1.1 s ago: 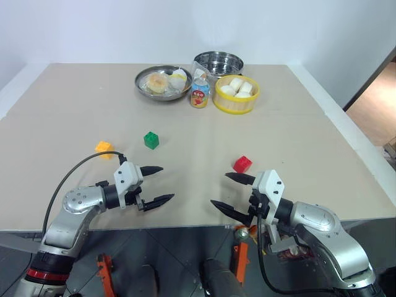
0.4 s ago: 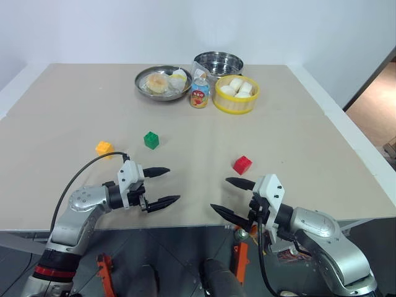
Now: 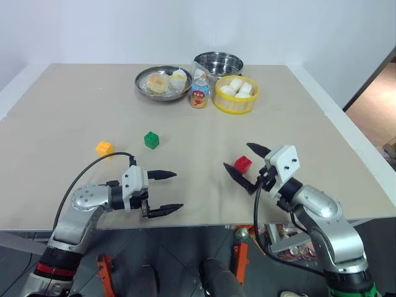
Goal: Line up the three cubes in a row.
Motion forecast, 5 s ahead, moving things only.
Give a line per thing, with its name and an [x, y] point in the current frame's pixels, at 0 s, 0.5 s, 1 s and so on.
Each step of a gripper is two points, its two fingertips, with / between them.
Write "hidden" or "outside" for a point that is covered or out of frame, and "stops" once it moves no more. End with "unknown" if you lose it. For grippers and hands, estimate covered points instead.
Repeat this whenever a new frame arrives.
red cube: [243, 165] [243, 165] [241, 165] [211, 166] [207, 167] [208, 169] stops
green cube: [151, 140] [151, 140] [151, 140] [151, 140] [151, 140] [151, 140] [151, 140] [151, 140] [151, 140] [152, 140] [163, 146]
left gripper: [177, 174]/[184, 204] [179, 171]/[186, 202] [179, 171]/[186, 202] [164, 171]/[175, 197] [157, 172]/[171, 196] [153, 168]/[168, 190] [149, 161]/[165, 181] [139, 140]/[158, 155] [139, 129]/[157, 142] [145, 135]/[159, 144] [157, 140]/[169, 151]
right gripper: [246, 144]/[223, 163] [251, 151]/[231, 163] [246, 158]/[236, 164] [211, 156]/[207, 168] [205, 158]/[203, 171] [204, 151]/[202, 169] [202, 139]/[200, 165] [197, 136]/[190, 164] [195, 135]/[185, 163] [197, 137]/[186, 165] [202, 145]/[192, 174]

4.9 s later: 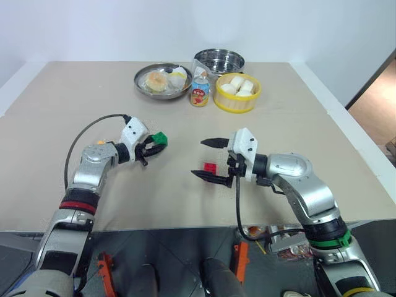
green cube: [160, 140] [175, 170] [177, 170] stops
yellow cube: [105, 150] [105, 150] [105, 150] [105, 150] [105, 150] [105, 150] [105, 150] [108, 148] [128, 158] [143, 170] [150, 175]
left gripper: [153, 135]/[166, 145] [173, 162]/[179, 178] [175, 162]/[181, 177] [177, 161]/[183, 176] [149, 146]/[162, 159] [113, 126]/[136, 137] [90, 142]/[115, 147] [102, 144]/[116, 147] [124, 151]/[136, 162] [142, 162]/[151, 180] [153, 165]/[157, 189]
right gripper: [200, 142]/[191, 171] [207, 157]/[200, 186] [211, 158]/[203, 187] [214, 160]/[206, 188] [209, 155]/[201, 183] [204, 148]/[196, 178] [204, 152]/[197, 181] [207, 154]/[199, 183] [210, 155]/[202, 184] [214, 155]/[205, 184] [215, 155]/[207, 184]

